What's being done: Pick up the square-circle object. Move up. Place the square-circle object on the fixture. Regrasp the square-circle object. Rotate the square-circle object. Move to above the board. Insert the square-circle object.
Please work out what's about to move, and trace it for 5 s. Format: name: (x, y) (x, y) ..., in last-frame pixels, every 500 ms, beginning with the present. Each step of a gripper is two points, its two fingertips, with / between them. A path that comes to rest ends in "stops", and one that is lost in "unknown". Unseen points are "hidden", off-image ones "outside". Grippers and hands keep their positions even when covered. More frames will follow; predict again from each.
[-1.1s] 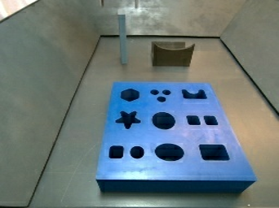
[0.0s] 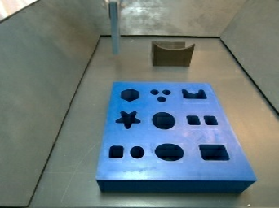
gray-blue square-circle peg: (115, 27) (105, 10) (99, 2) (104, 2) (109, 2) (116, 2) (125, 5) (125, 14) (124, 32) (121, 54) (117, 71)
gripper: (122, 18)/(109, 18) outside outside outside outside outside outside outside (134, 17)/(111, 12) (129, 56)/(109, 48) (115, 68)/(101, 56)

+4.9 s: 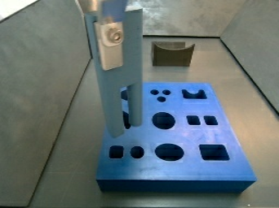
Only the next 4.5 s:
gray-blue square-circle peg: (119, 71) (112, 74) (107, 72) (114, 86) (120, 105) (129, 111) (127, 113) (125, 113) (124, 113) (123, 117)
gripper: (118, 67)/(102, 55) (102, 72)/(97, 57) (91, 69)/(94, 52) (98, 88)/(104, 69) (104, 108)/(106, 88) (116, 113)/(117, 93) (110, 115)/(116, 95) (107, 115)/(115, 94) (108, 114)/(114, 94) (107, 118)/(111, 97)

